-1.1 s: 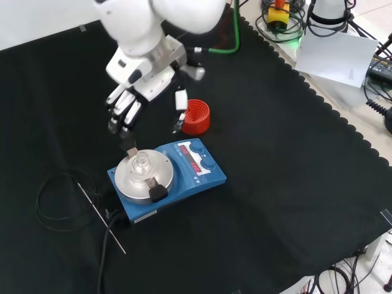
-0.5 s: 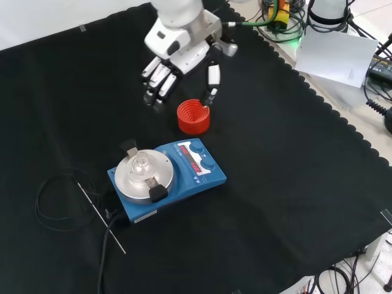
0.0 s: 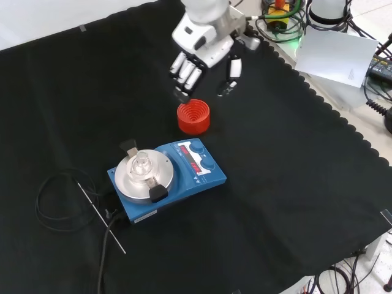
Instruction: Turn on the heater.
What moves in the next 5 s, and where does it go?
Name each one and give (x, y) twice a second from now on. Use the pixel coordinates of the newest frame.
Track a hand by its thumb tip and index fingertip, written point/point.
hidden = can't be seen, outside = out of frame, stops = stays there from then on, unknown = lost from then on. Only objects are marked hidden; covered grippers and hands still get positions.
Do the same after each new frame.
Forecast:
white five-fingered robot hand: (220, 95)/(185, 102) (234, 100)/(203, 112) (239, 108)/(210, 123) (239, 116)/(207, 135) (237, 123)/(206, 145) (236, 127)/(206, 150) (236, 129)/(207, 154) (236, 131)/(207, 156) (236, 133)/(207, 159) (236, 134)/(208, 161) (235, 136)/(207, 162)

